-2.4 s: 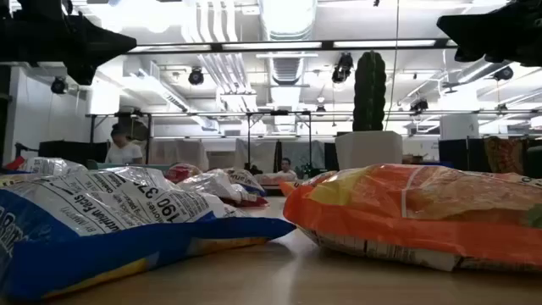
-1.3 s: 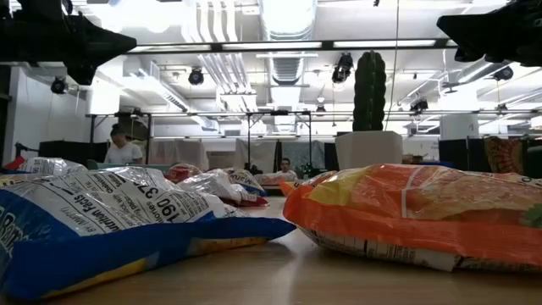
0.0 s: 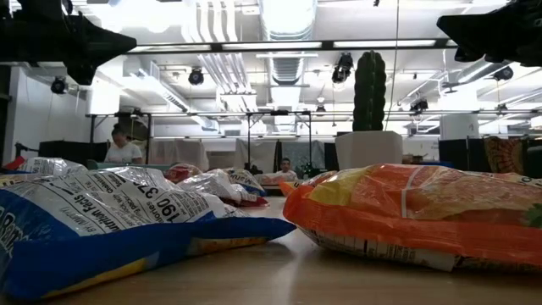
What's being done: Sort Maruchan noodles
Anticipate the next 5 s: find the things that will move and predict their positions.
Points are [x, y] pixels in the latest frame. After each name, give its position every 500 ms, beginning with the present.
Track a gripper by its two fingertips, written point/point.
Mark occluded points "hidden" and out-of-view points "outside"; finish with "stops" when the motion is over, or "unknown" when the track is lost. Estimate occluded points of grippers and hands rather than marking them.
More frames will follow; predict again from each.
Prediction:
robot's left gripper: [136, 45]/[136, 45] [139, 42]/[139, 42] [156, 27]/[156, 27] [161, 2]/[161, 2] [166, 10]/[166, 10] outside [208, 89]/[208, 89] [186, 141]/[185, 141] [193, 145]/[190, 151] [203, 104]/[206, 102] [192, 99]/[191, 93]
robot's right gripper: [429, 42]/[429, 42] [429, 42]/[429, 42] [430, 35]/[429, 36] [417, 13]/[417, 13] [382, 3]/[382, 3] [368, 17]/[368, 17] [367, 13]/[367, 13] [367, 14]/[367, 14] [368, 20]/[368, 20] [369, 41]/[369, 41] [357, 48]/[357, 48]

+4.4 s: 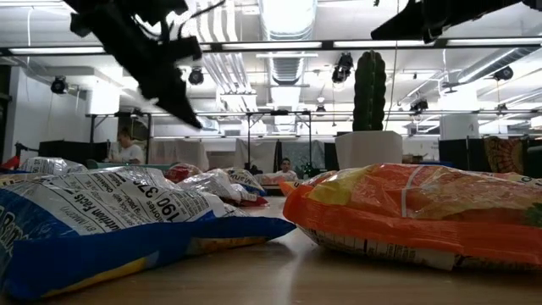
red and white noodle packet: [219, 189] [219, 189] [219, 189] [219, 189] [219, 189] [223, 189] [227, 189] [232, 188] [225, 162] [197, 143] [164, 129]
robot's left gripper: [198, 122]/[199, 123] [200, 84]/[200, 78] [173, 141]/[173, 134] [178, 146]/[181, 141] [180, 164]/[185, 163] [189, 178]/[200, 176] [193, 192]/[204, 191] [201, 189]/[203, 189] [213, 139]/[214, 138] [195, 82]/[196, 80] [139, 77]/[141, 78]
robot's right gripper: [369, 39]/[369, 39] [362, 44]/[362, 44] [340, 73]/[340, 73] [318, 91]/[318, 91] [318, 67]/[318, 67] [317, 66]/[317, 67] [317, 66]/[317, 66] [317, 63]/[317, 63] [318, 67]/[318, 67] [318, 67]/[318, 67] [313, 64]/[313, 64]

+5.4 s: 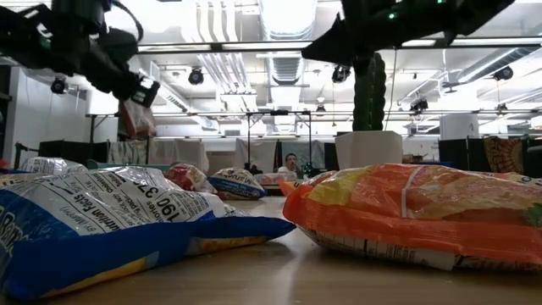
red and white noodle packet: [137, 117] [156, 145] [169, 156] [182, 164] stops
robot's left gripper: [129, 91]/[131, 92] [145, 127]/[147, 127] [161, 135]/[163, 136] [175, 151]/[178, 152] [184, 156]/[189, 158] [180, 152]/[192, 156] [205, 125]/[211, 125] [211, 70]/[208, 64] [195, 89]/[199, 89] stops
robot's right gripper: [301, 57]/[301, 57] [310, 89]/[310, 90] [310, 89]/[310, 89] [315, 99]/[315, 99] [315, 99]/[315, 99] [316, 102]/[316, 102] [318, 115]/[318, 115] [318, 132]/[318, 132] [286, 75]/[286, 75] [275, 89]/[275, 89] [334, 146]/[334, 146]

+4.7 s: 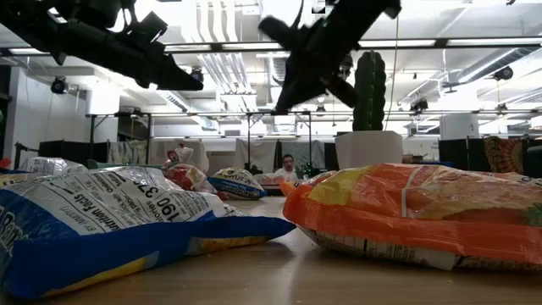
orange and white noodle packet: [320, 189] [320, 189] [320, 189] [320, 189] [320, 189] [320, 189] [320, 189] [321, 189] [318, 182] [303, 162] [305, 100]
robot's left gripper: [197, 87]/[200, 86] [197, 87]/[200, 86] [197, 87]/[201, 86] [189, 81]/[195, 80] [181, 65]/[187, 62] [181, 61]/[187, 57] [179, 61]/[185, 58] [182, 66]/[187, 63] [182, 68]/[188, 65] [182, 68]/[188, 65] [182, 74]/[188, 70]
robot's right gripper: [279, 115]/[279, 115] [346, 147]/[346, 147] [290, 134]/[306, 140] [264, 123]/[283, 132] [245, 112]/[263, 122] [212, 92]/[230, 105] [272, 157]/[281, 151] [307, 195]/[314, 181] [311, 197]/[315, 190] [301, 164]/[301, 163] [301, 76]/[301, 76]

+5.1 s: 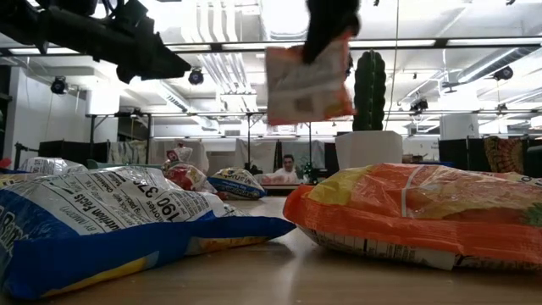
orange and white noodle packet: [308, 82] [375, 51] [430, 30] [532, 19] hidden hidden hidden hidden hidden hidden hidden
robot's left gripper: [183, 73]/[188, 67] [187, 68]/[190, 58] [187, 66]/[190, 57] [188, 57]/[191, 47] [186, 47]/[189, 36] [186, 47]/[189, 36] [186, 45]/[189, 34] [186, 44]/[188, 33] [178, 29]/[180, 16] [182, 40]/[184, 27] [190, 51]/[191, 37]
robot's right gripper: [311, 61]/[311, 61] [377, 32]/[377, 32] [435, 5]/[435, 5] outside outside outside outside outside outside outside [452, 33]/[451, 34]

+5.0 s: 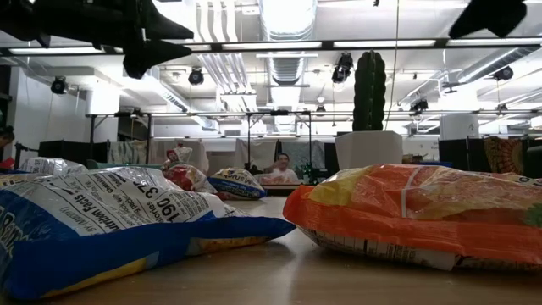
robot's left gripper: [190, 51]/[191, 37] [190, 52]/[192, 39] [193, 58]/[195, 44] [201, 63]/[204, 50] [204, 63]/[206, 49] [203, 66]/[205, 52] [202, 58]/[201, 41] [187, 82]/[187, 62] [110, 151]/[122, 144] [83, 152]/[96, 155] [59, 164]/[71, 172]
robot's right gripper: [452, 33]/[451, 34] [424, 36]/[424, 37] [410, 66]/[410, 67] [386, 106]/[387, 107] [375, 121]/[376, 124] [370, 117]/[380, 131] [365, 115]/[381, 134] [353, 97]/[367, 113] [347, 86]/[359, 100] [348, 96]/[362, 107] [352, 103]/[366, 113]

